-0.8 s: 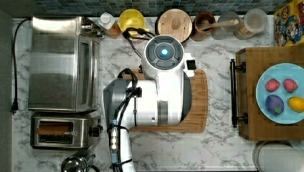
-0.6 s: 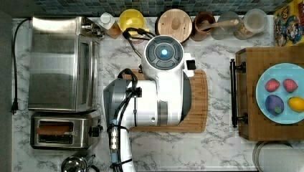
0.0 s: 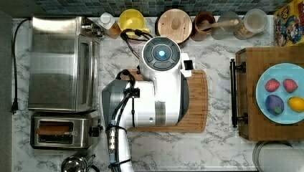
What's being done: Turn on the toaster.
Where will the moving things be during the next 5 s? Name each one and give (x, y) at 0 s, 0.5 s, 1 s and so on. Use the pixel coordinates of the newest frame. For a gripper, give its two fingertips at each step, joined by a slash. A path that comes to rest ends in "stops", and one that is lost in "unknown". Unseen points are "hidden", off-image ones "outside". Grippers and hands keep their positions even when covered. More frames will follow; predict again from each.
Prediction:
gripper: (158, 82)/(154, 78) (150, 90)/(146, 87) (132, 111)/(128, 109) (120, 129)/(116, 128) (106, 129)/(101, 129) (97, 134)/(93, 134) (95, 135)/(91, 135) (91, 133)/(87, 133) (103, 129)/(99, 129) stops

